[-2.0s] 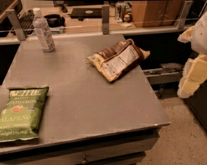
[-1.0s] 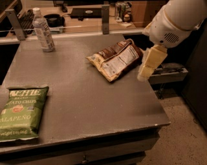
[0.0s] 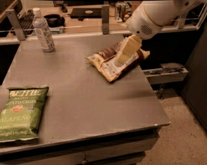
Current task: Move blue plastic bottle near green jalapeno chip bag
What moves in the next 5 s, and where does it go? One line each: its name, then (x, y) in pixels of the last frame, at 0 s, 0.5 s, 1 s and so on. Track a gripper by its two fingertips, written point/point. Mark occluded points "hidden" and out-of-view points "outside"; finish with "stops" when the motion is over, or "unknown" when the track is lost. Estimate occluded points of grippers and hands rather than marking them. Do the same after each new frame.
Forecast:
clear plastic water bottle with white cap: (44, 32) (44, 32) (44, 32) (44, 32) (44, 32) (44, 32) (44, 32) (49, 28) (51, 25) (48, 24) (39, 28)
robot gripper with yellow fingers: (117, 64)/(126, 23) (83, 48)/(94, 15) (56, 34)/(63, 17) (40, 34)/(50, 17) (25, 34)/(36, 17) (28, 37)/(36, 23) (33, 35)/(38, 27) (42, 30)/(45, 23) (44, 28)/(47, 20) (41, 29)/(43, 19) (32, 34)/(35, 21)

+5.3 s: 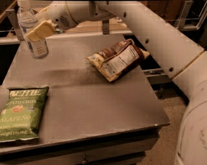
clear plastic water bottle with white cap: (33, 31) (29, 33) (17, 40) (19, 47) (21, 55) (27, 62) (31, 66) (33, 65) stops
robot gripper with yellow fingers: (27, 38)/(30, 23) (23, 40)/(26, 25) (11, 48)/(14, 31) (14, 56)/(17, 39) (17, 63)/(20, 46) (22, 69)/(25, 53) (26, 74)/(28, 57) (29, 78)/(32, 55) (36, 82)/(41, 44) (47, 70)/(52, 32) (66, 55)/(69, 16)

